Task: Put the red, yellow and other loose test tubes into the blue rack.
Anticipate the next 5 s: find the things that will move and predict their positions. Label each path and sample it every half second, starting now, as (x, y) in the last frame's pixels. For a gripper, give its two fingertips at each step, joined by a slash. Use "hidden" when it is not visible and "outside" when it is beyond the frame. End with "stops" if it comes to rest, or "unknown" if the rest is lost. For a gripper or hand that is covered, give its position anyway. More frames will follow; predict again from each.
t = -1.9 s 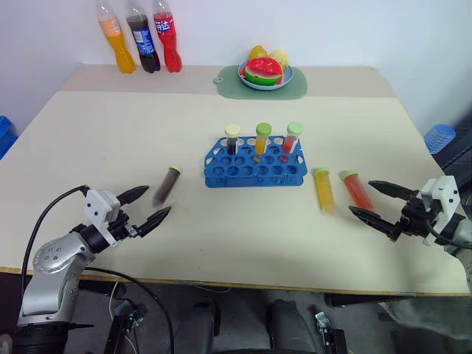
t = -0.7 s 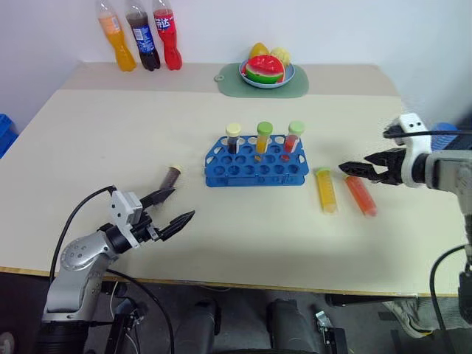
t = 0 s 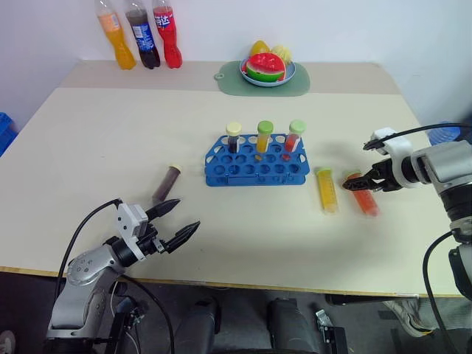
red test tube with green cap: (362, 193) (341, 160) (306, 149) (287, 146) (288, 147) (292, 146) (290, 150) (290, 159) (292, 161) (294, 161) (301, 162)
yellow test tube with green cap: (324, 191) (324, 191) (324, 191) (322, 190) (322, 190) (322, 190) (322, 190) (322, 190) (323, 189) (325, 189) (338, 192)
left gripper: (180, 200)/(200, 221) (179, 194)/(199, 215) (179, 186)/(200, 208) (179, 185)/(199, 207) (179, 185)/(199, 207) (179, 185)/(200, 207) (179, 185)/(199, 207) (180, 186)/(200, 207) (184, 186)/(204, 207) stops
right gripper: (343, 185)/(358, 178) (328, 151)/(338, 145) (297, 139)/(310, 133) (279, 136)/(295, 130) (280, 136)/(297, 131) (284, 136)/(301, 131) (283, 142)/(300, 136) (285, 154)/(308, 135) (296, 169)/(317, 155) (310, 185)/(326, 180) (323, 192)/(334, 182)

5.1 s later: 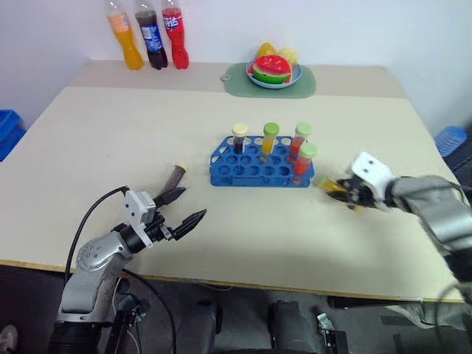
red test tube with green cap: (302, 162) (291, 161) (291, 161) (289, 160) (297, 154) (298, 154) (298, 154) (300, 154) (301, 153) (300, 153) (308, 155)
yellow test tube with green cap: (341, 193) (264, 142) (254, 148) (252, 147) (265, 150) (269, 160) (269, 161) (271, 160) (271, 160) (271, 159) (279, 161)
dark brown test tube with cream cap: (172, 184) (164, 186) (162, 186) (161, 187) (161, 187) (161, 187) (161, 187) (161, 186) (161, 186) (195, 189) (230, 139)
blue test tube rack: (262, 162) (251, 162) (251, 162) (250, 162) (255, 164) (257, 164) (257, 164) (258, 163) (259, 163) (258, 162) (266, 163)
dark brown test tube with cream cap: (239, 142) (229, 143) (229, 143) (226, 144) (232, 148) (232, 148) (232, 148) (233, 146) (234, 146) (232, 145) (241, 145)
yellow test tube with green cap: (268, 142) (257, 142) (257, 142) (256, 142) (259, 142) (260, 142) (260, 142) (261, 140) (262, 140) (261, 139) (269, 140)
red test tube with green cap: (298, 142) (286, 142) (285, 141) (283, 140) (286, 137) (287, 136) (287, 136) (289, 135) (289, 135) (288, 134) (297, 136)
left gripper: (186, 188)/(206, 209) (187, 183)/(207, 205) (182, 187)/(203, 209) (178, 188)/(199, 209) (178, 184)/(199, 205) (164, 167)/(190, 182) (156, 155)/(164, 154) (162, 154)/(172, 165) (160, 171)/(172, 177) (199, 181)/(205, 186) (225, 129)/(240, 135)
right gripper: (326, 193)/(336, 181) (250, 137)/(270, 126) (244, 140)/(261, 136) (242, 139)/(258, 134) (254, 143)/(271, 139) (248, 150)/(274, 133) (270, 202)/(284, 170) (264, 202)/(278, 167) (262, 204)/(277, 169) (264, 204)/(281, 171) (273, 210)/(293, 182)

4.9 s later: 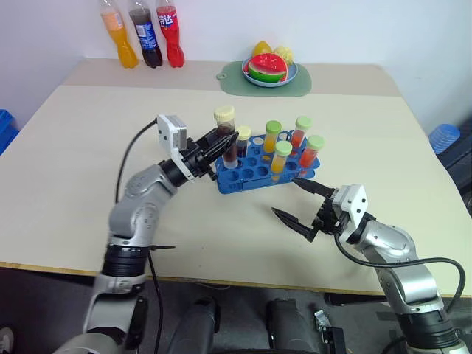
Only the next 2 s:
dark brown test tube with cream cap: (228, 137) (237, 147) (243, 155) (248, 163) (247, 168)
left gripper: (223, 128)/(238, 133) (233, 136)/(246, 142) (238, 143)/(252, 153) (244, 149)/(257, 164) (248, 145)/(264, 170)
right gripper: (271, 208)/(291, 179) (280, 219)/(302, 192) (282, 218)/(305, 191) (284, 217)/(309, 191) (285, 216)/(310, 190)

